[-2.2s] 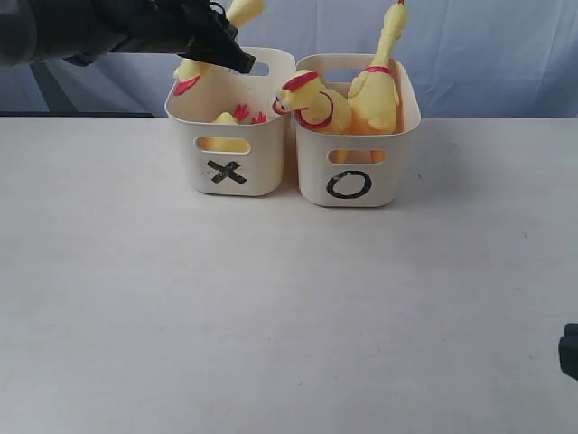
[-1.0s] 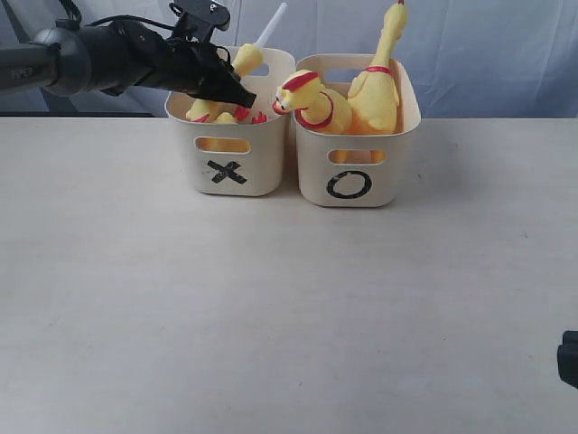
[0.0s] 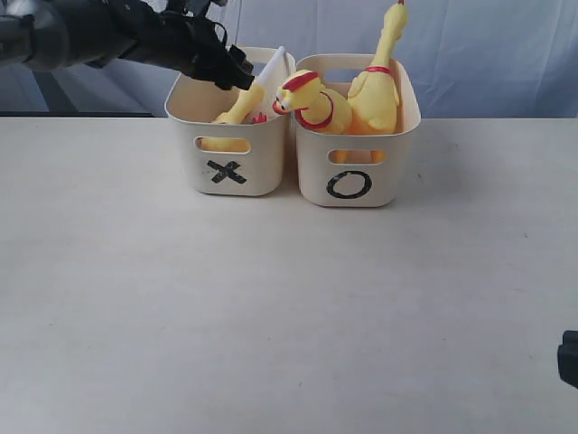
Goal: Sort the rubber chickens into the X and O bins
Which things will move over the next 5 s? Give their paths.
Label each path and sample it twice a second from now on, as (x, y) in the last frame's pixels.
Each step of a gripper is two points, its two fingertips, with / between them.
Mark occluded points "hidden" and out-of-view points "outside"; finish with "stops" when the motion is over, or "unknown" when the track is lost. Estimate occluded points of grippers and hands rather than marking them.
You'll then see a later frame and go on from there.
robot's left gripper: (217, 49)/(249, 69) (212, 69)/(212, 69) (160, 80)/(160, 80) (106, 95)/(106, 95) (19, 102)/(19, 102) outside outside outside outside outside outside
robot's right gripper: (557, 371)/(557, 371) (556, 381)/(556, 381) (556, 381)/(556, 381) (556, 382)/(556, 382) outside outside outside outside outside stops

